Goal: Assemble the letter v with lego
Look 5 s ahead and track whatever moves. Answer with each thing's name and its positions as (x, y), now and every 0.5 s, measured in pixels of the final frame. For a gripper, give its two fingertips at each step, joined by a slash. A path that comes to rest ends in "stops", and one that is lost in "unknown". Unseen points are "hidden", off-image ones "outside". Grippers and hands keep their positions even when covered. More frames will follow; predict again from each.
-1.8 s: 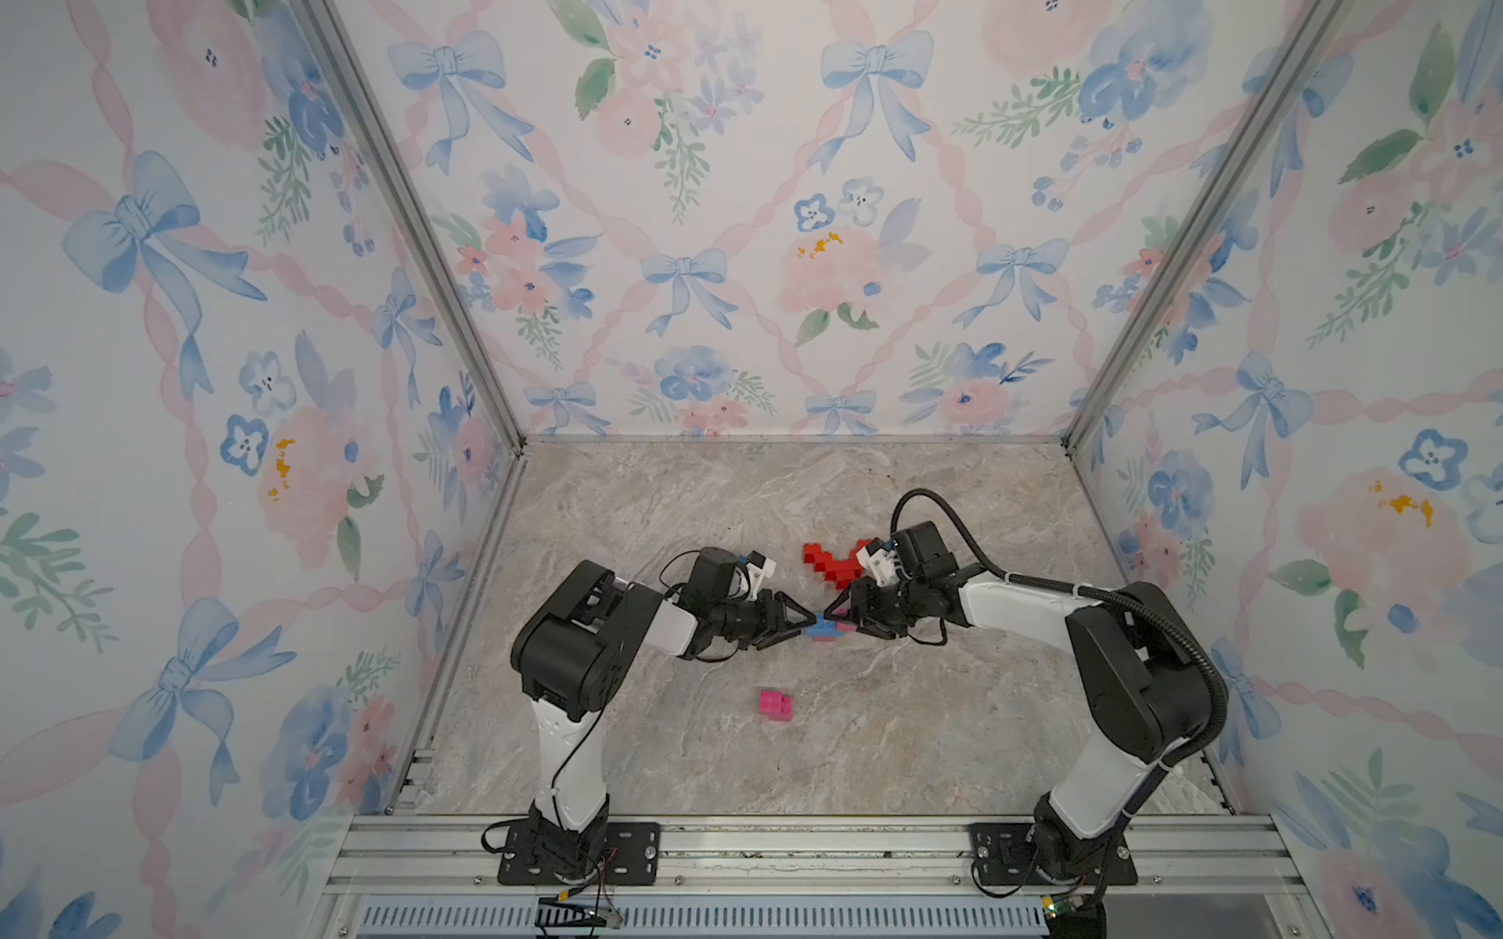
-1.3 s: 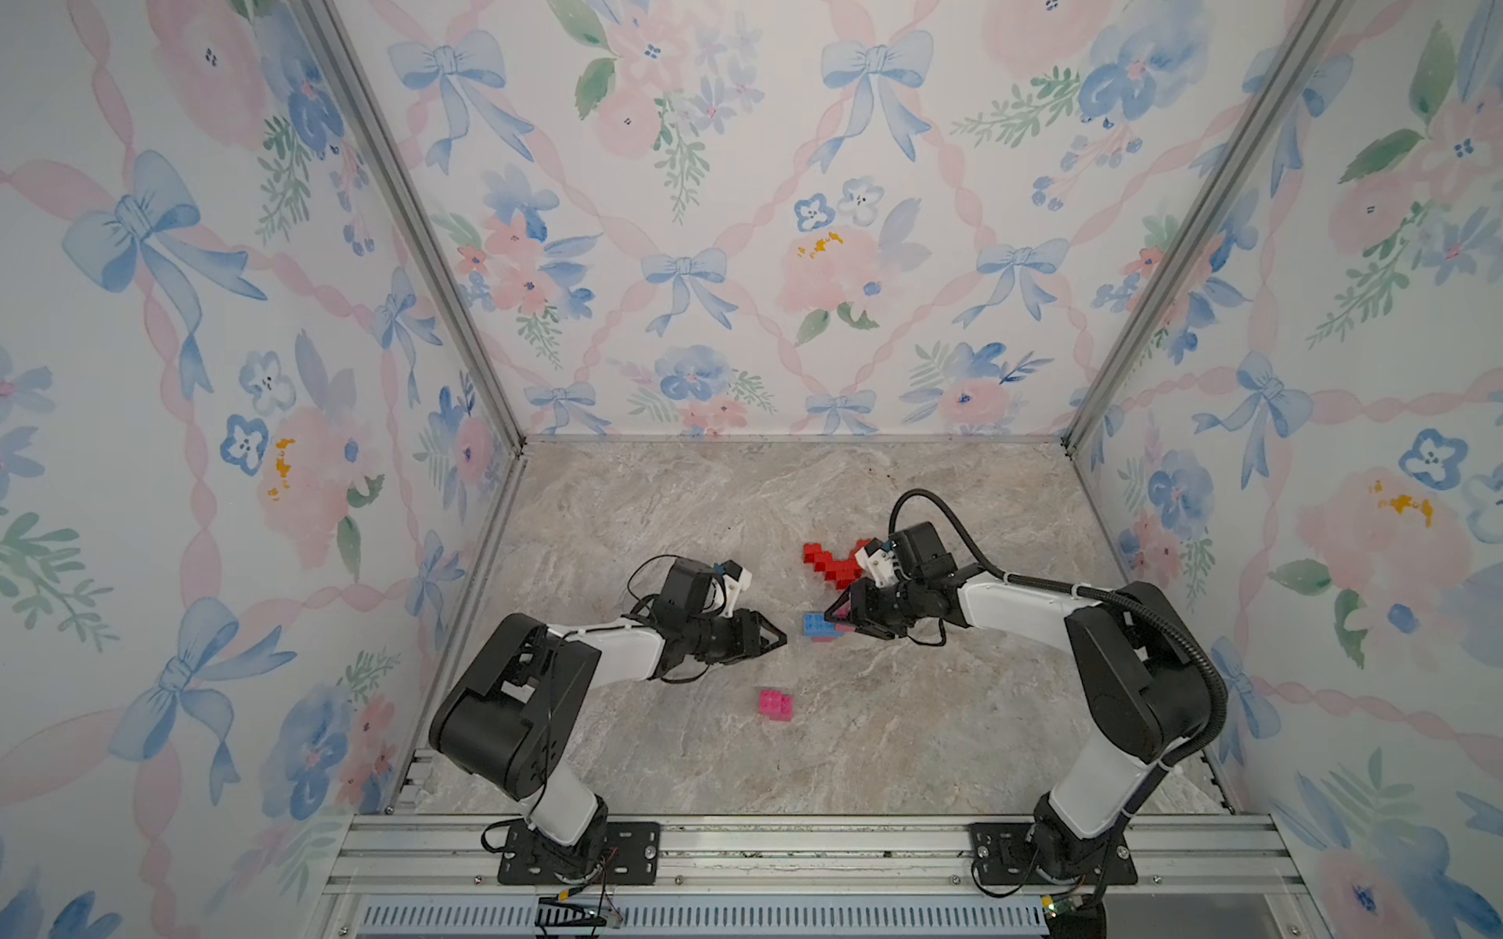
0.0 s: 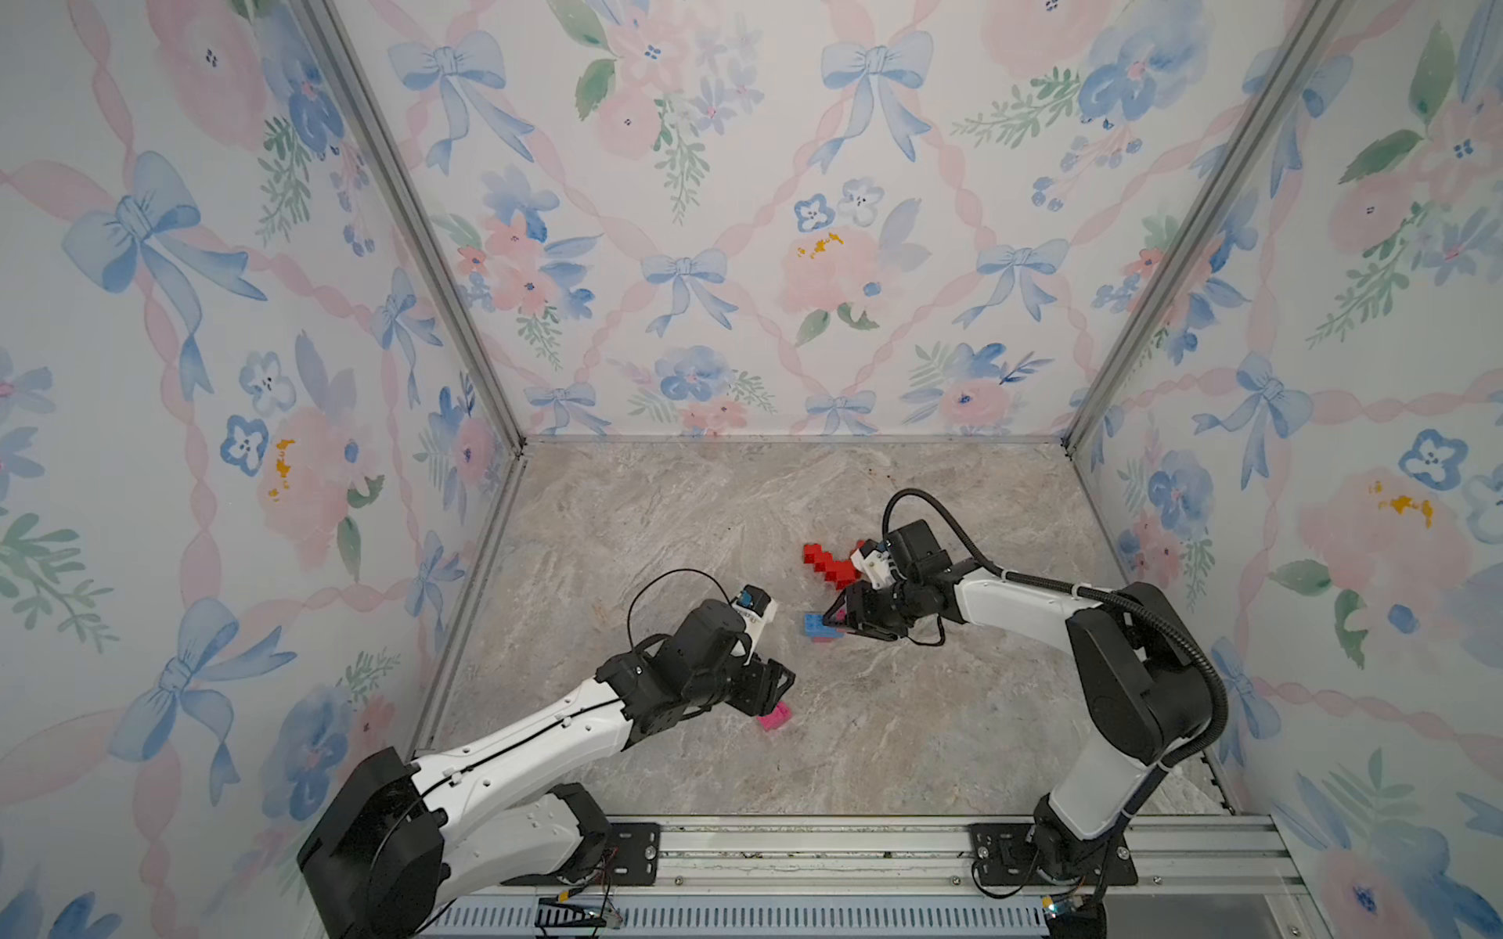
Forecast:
small pink lego piece: (773, 716) hidden hidden hidden hidden (792, 654) (801, 622) stops
robot's left gripper: (759, 663)/(792, 678) (750, 707)/(784, 730) (751, 708)/(779, 727) (756, 706)/(780, 723) (761, 708)/(779, 721) (781, 638)/(797, 650) (786, 624)/(799, 638) stops

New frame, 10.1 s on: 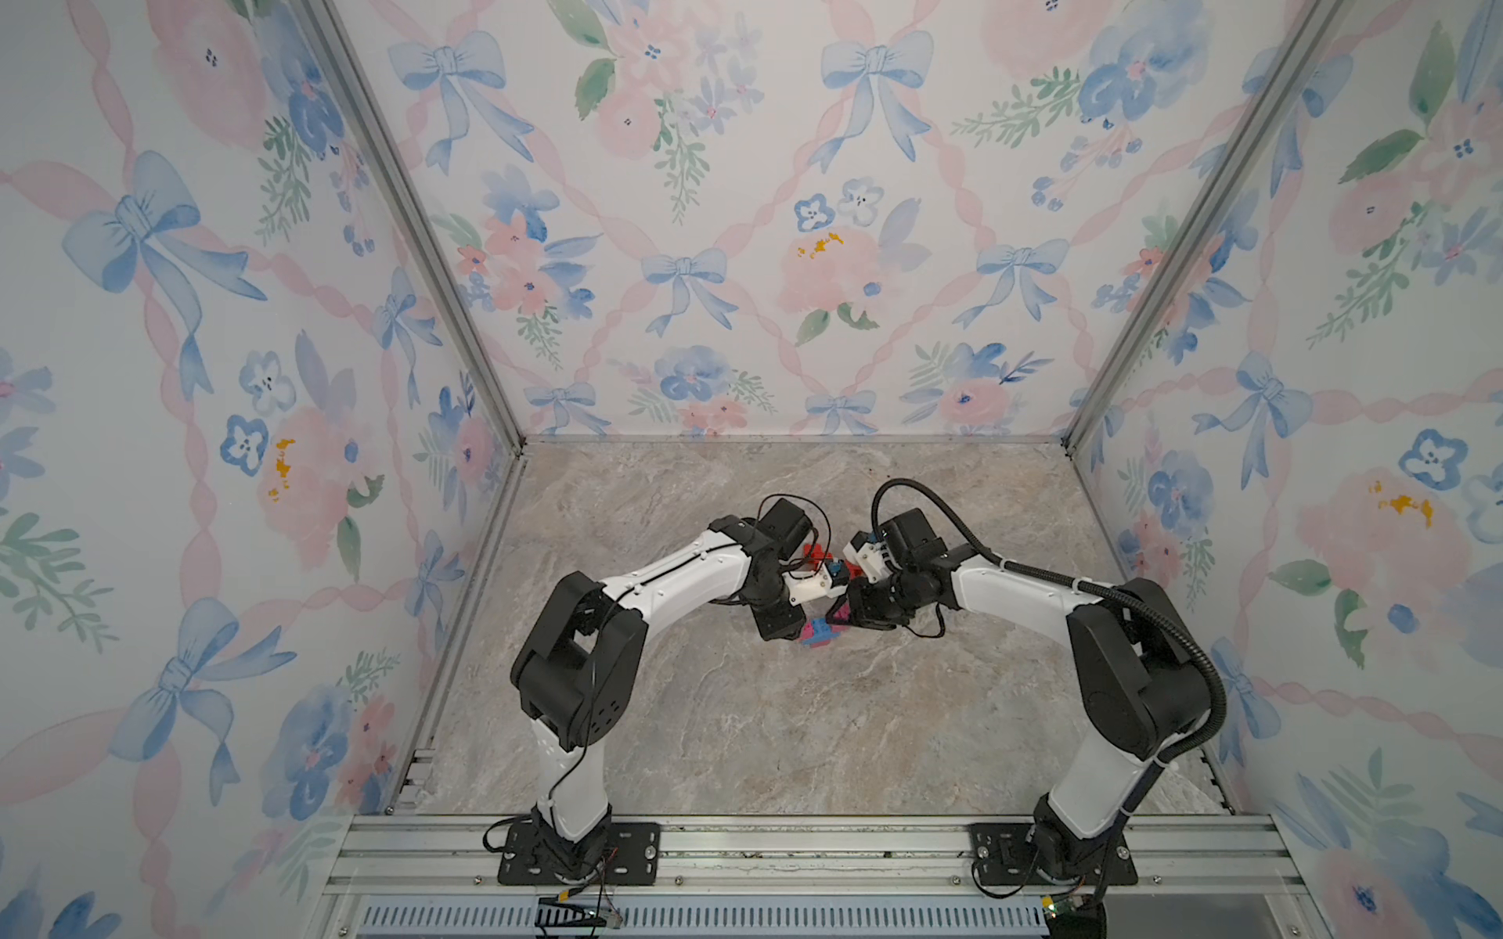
robot's left gripper: (788, 620)/(795, 637) (789, 620)/(796, 636) (788, 619)/(795, 635) (788, 621)/(795, 638) (788, 621)/(796, 638) (789, 621)/(796, 638) (789, 621)/(795, 638) (789, 623)/(795, 640) (787, 609)/(804, 659) (751, 534)/(794, 576) (666, 543)/(719, 558)
robot's right gripper: (828, 620)/(843, 622) (828, 620)/(843, 622) (828, 620)/(843, 622) (828, 620)/(842, 622) (828, 620)/(842, 622) (828, 620)/(843, 622) (828, 620)/(842, 622) (828, 620)/(842, 622) (826, 623)/(853, 626) (860, 612)/(888, 584) (833, 641)/(829, 602)

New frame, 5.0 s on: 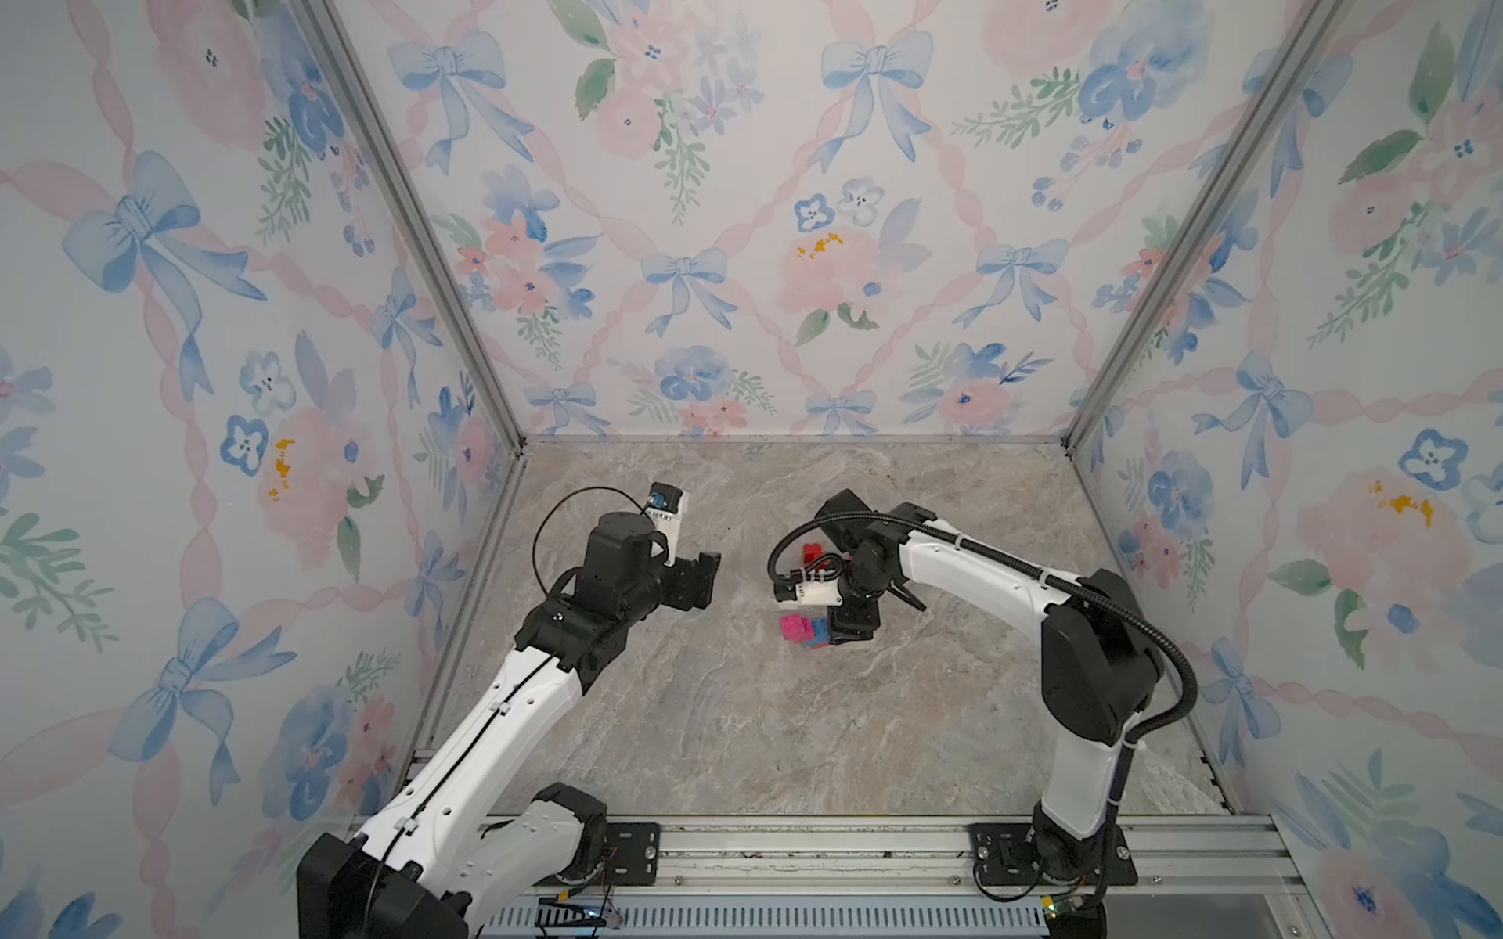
small pink lego piece: (796, 627) (796, 627) (798, 627) (803, 639) (834, 648) (829, 638) (827, 634) (827, 634) (827, 634) (832, 635) (848, 637)
blue and pink lego assembly: (829, 624) (829, 624) (829, 627) (834, 641) (871, 664) (866, 658) (864, 653) (864, 653) (864, 653) (872, 647) (887, 637)
robot's left gripper: (666, 543)/(719, 558) (666, 544)/(718, 558) (665, 546)/(717, 558) (665, 546)/(716, 558) (677, 559)/(726, 570) (678, 563)/(727, 573) (675, 564)/(724, 573) (651, 571)/(702, 571) (649, 571)/(699, 571) (649, 571)/(699, 571) (618, 568)/(671, 563)
robot's right gripper: (833, 641)/(830, 602) (826, 644)/(819, 611) (821, 639)/(818, 621) (829, 652)/(826, 636) (863, 670)/(860, 657) (860, 662)/(855, 645) (858, 623)/(871, 587) (850, 665)/(911, 658) (829, 672)/(886, 671) (817, 661)/(873, 652) (887, 617)/(946, 621)

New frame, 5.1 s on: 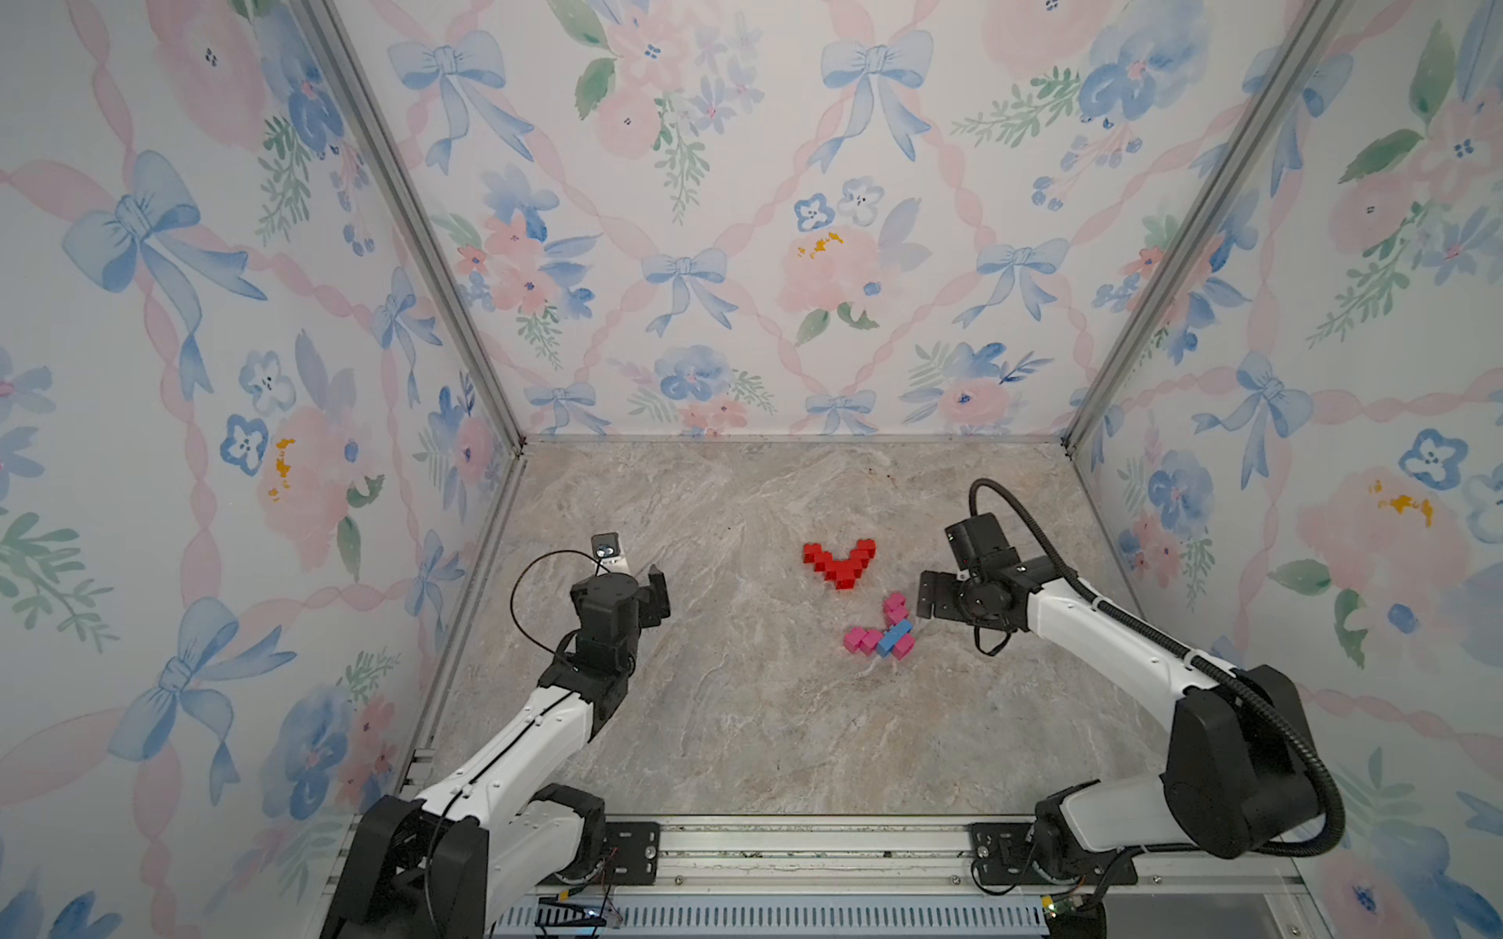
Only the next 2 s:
robot's right gripper: (922, 601)/(980, 610) (942, 569)/(995, 575) (956, 563)/(1010, 564) (968, 559)/(1023, 562) (968, 561)/(1024, 564)

